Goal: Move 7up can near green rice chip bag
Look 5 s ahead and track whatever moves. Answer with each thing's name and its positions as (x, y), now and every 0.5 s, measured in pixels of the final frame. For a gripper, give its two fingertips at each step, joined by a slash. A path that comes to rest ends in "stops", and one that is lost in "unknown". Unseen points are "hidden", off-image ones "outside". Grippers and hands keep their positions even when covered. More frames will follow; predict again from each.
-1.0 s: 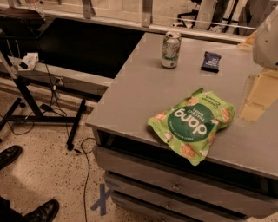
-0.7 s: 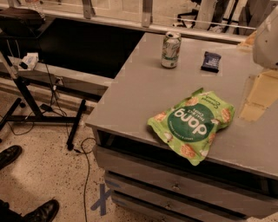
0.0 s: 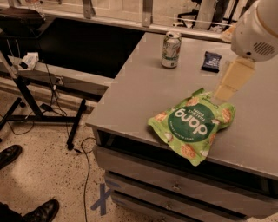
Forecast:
7up can: (171, 50) (171, 50) (171, 50) (171, 50) (171, 50) (171, 50) (170, 50) (171, 49) (173, 48) (178, 58) (179, 73)
robot gripper: (215, 102)/(220, 37) (194, 86)/(201, 35) (172, 69)/(182, 33) (167, 63)/(179, 31) (164, 59)/(175, 33) (162, 56)/(172, 38) (162, 55)/(170, 42) (163, 54)/(170, 42) (165, 53)/(173, 40) (170, 64)/(178, 50) (171, 80)/(179, 64)

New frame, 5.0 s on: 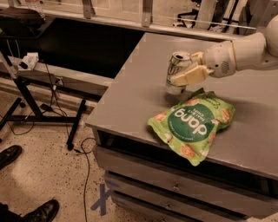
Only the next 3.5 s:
7up can: (179, 73) (176, 83) (179, 87) (181, 86) (182, 85) (180, 88) stops
green rice chip bag: (193, 124) (193, 124) (195, 127) stops
robot gripper: (171, 80)/(179, 64) (170, 92)/(177, 75) (174, 97)/(180, 78) (177, 96)/(183, 77) (178, 97)/(183, 77) (191, 111)/(188, 69) (209, 105)/(205, 63) (221, 97)/(220, 59)

